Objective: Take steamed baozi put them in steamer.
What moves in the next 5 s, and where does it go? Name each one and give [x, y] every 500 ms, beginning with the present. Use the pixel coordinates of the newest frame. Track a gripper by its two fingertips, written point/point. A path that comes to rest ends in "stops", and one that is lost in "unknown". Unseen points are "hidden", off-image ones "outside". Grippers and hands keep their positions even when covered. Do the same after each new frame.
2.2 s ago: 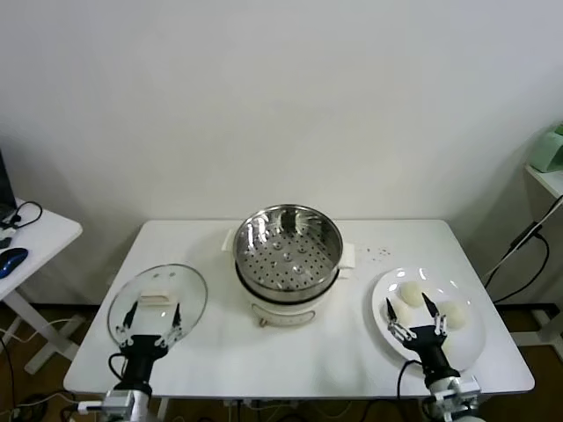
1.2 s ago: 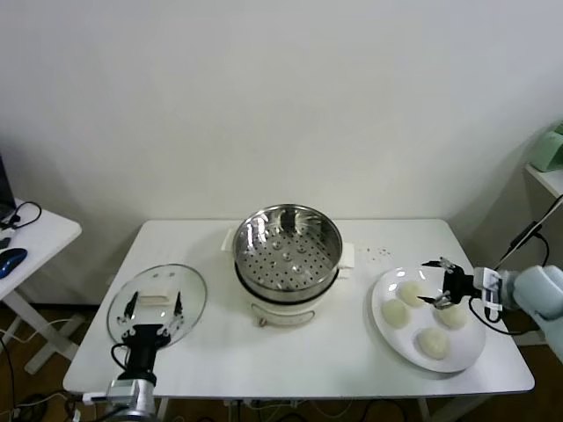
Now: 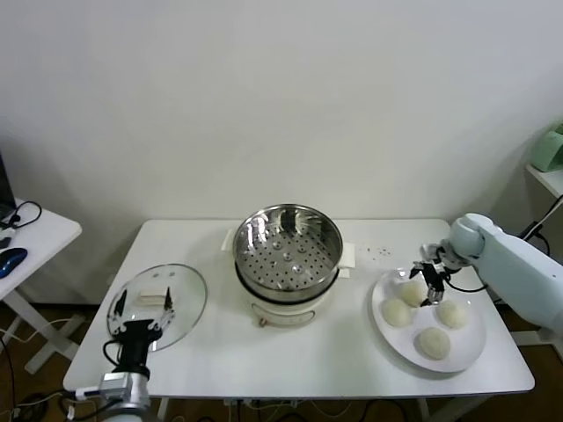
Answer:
white baozi: [413, 294] [408, 271] [403, 249] [398, 226] [341, 206] [299, 222] [290, 233] [291, 240] stops
robot's left gripper: [124, 294]/[165, 290] [124, 294]/[165, 291] [124, 295]/[166, 292] [127, 297]/[168, 294] [137, 297]/[178, 296] [135, 296]/[176, 296] [137, 301]/[178, 302] [136, 305]/[178, 306] [137, 303]/[178, 304] [136, 298]/[178, 298] [129, 301]/[171, 299]
robot's right gripper: [408, 280]/[418, 308] [408, 283]/[417, 307] [406, 267]/[416, 291] [375, 208]/[395, 229] [311, 203]/[338, 216] [278, 224]/[306, 232] [275, 235]/[302, 240] [275, 241]/[305, 244] [279, 230]/[310, 234] [333, 220]/[360, 241] [384, 260]/[401, 290]

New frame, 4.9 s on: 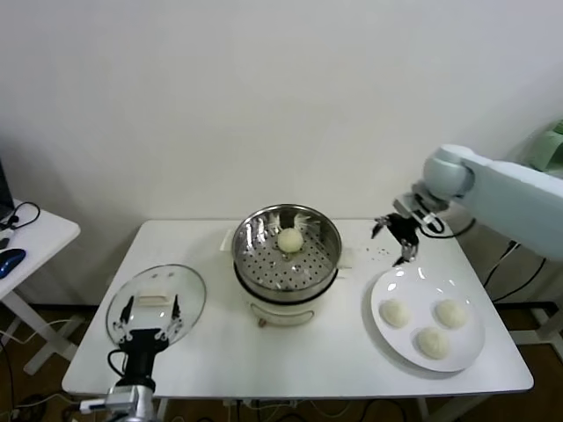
white baozi: [396, 313] [396, 313] [396, 313] [396, 311] [397, 309] [397, 285] [366, 234] [312, 216] [274, 240] [268, 254] [269, 258]
robot's left gripper: [130, 300]/[173, 298] [128, 306]/[170, 304] [129, 310]/[171, 307] [129, 312]/[171, 309] [130, 312]/[171, 309] [133, 309]/[175, 307] [143, 304]/[184, 302] [148, 298]/[189, 298] [145, 299]/[187, 298] stops
robot's right gripper: [379, 249]/[397, 279] [395, 289]/[409, 320] [393, 298]/[404, 329] [388, 300]/[398, 331] [390, 303]/[399, 328] [393, 272]/[399, 298] [367, 208]/[369, 233] [294, 209]/[297, 233] [265, 238]/[270, 262] [263, 250]/[268, 273] [264, 252]/[269, 276]

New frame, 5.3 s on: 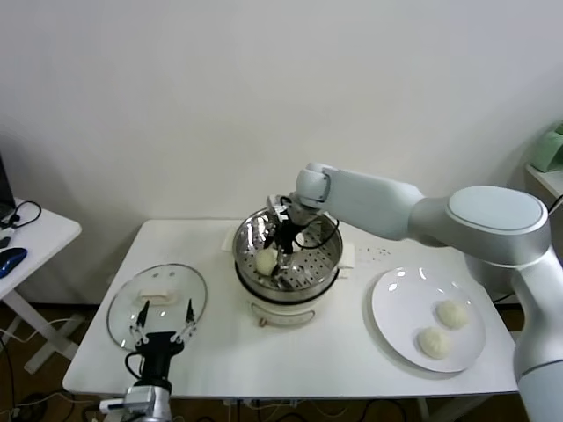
white baozi: [434, 343] [434, 343] [434, 343] [434, 343] [434, 343] [434, 343] [434, 343] [422, 312] [411, 281] [399, 250] [351, 251]
robot's left gripper: [146, 304]/[187, 302] [146, 304]/[187, 301] [142, 303]/[183, 300] [137, 309]/[178, 306] [136, 316]/[177, 312] [135, 320]/[176, 316] [136, 321]/[176, 317] [136, 321]/[177, 317] [137, 320]/[178, 316] [142, 317]/[182, 313] [148, 316]/[188, 314]
robot's right gripper: [263, 251]/[270, 278] [275, 239]/[284, 266] [342, 227]/[355, 257] [406, 276]/[423, 309] [426, 320]/[445, 355] [428, 328]/[446, 362] [426, 327]/[444, 361] [426, 330]/[441, 358] [421, 316]/[437, 343] [385, 240]/[408, 261] [329, 225]/[359, 230]

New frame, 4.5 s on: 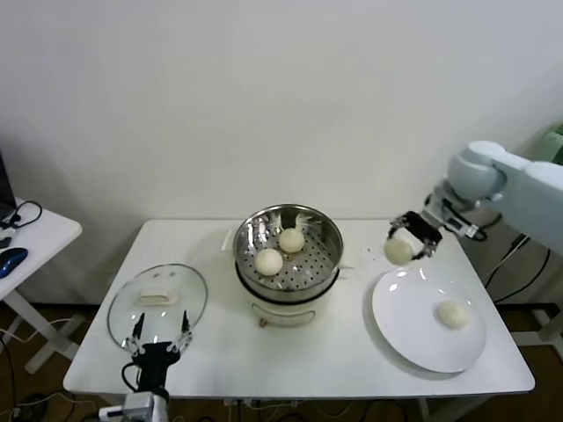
white baozi: [399, 250] [351, 251] [304, 253] [296, 270] [293, 276] stops
robot's left gripper: [142, 317]/[182, 313] [148, 316]/[188, 314] [151, 316]/[191, 314] [153, 320]/[192, 318] [157, 319]/[196, 317] [158, 319]/[196, 317] [155, 316]/[194, 314] [151, 310]/[191, 308] [151, 310]/[191, 307] [153, 314]/[192, 311] [154, 315]/[193, 312]
robot's right gripper: [385, 240]/[408, 261] [329, 225]/[359, 230] [287, 258]/[316, 255] [280, 278]/[308, 274] [277, 283]/[307, 279] [277, 279]/[312, 276] [309, 232]/[343, 241] [385, 222]/[409, 249] [432, 259]/[447, 289] [447, 285]/[461, 316] [448, 297]/[462, 328]

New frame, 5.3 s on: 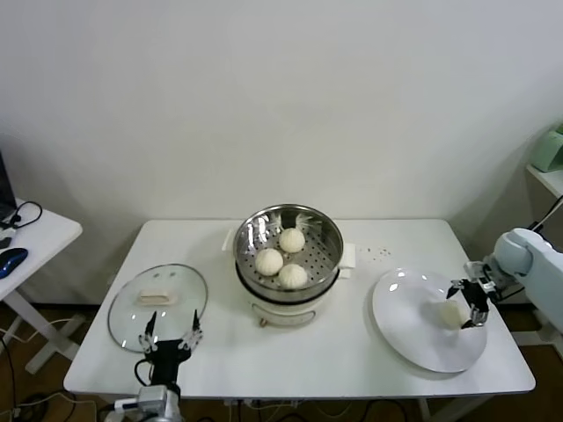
white baozi: [452, 314] [453, 313] [443, 293] [405, 246] [355, 224] [318, 237] [313, 245] [317, 250] stops
robot's left gripper: [154, 315]/[193, 312] [156, 314]/[194, 311] [156, 314]/[195, 311] [163, 309]/[202, 307] [170, 301]/[209, 299] [166, 299]/[205, 297] [165, 297]/[205, 295] [165, 293]/[205, 292] [165, 292]/[205, 291] [165, 292]/[205, 291] [161, 287]/[201, 285]
robot's right gripper: [446, 299]/[460, 330] [446, 304]/[458, 331] [443, 293]/[453, 318] [404, 233]/[409, 256] [351, 212]/[355, 235] [313, 228]/[317, 250] [310, 242]/[315, 263] [314, 243]/[320, 264] [316, 243]/[322, 266] [316, 240]/[323, 266] [316, 221]/[322, 248]

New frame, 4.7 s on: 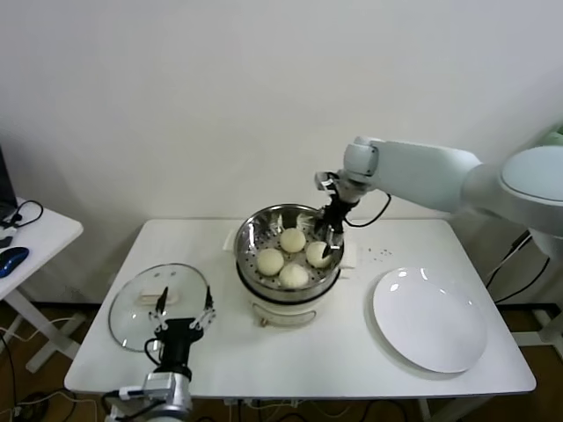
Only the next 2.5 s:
robot's left gripper: [165, 291]/[205, 289] [162, 285]/[203, 284] [167, 283]/[208, 283] [164, 283]/[205, 284] [161, 286]/[201, 288] [151, 288]/[191, 290]
robot's right gripper: [315, 235]/[322, 261] [322, 215]/[326, 244] [343, 213]/[337, 244] [355, 209]/[335, 237] [404, 227]/[371, 241] [417, 273]/[382, 278]

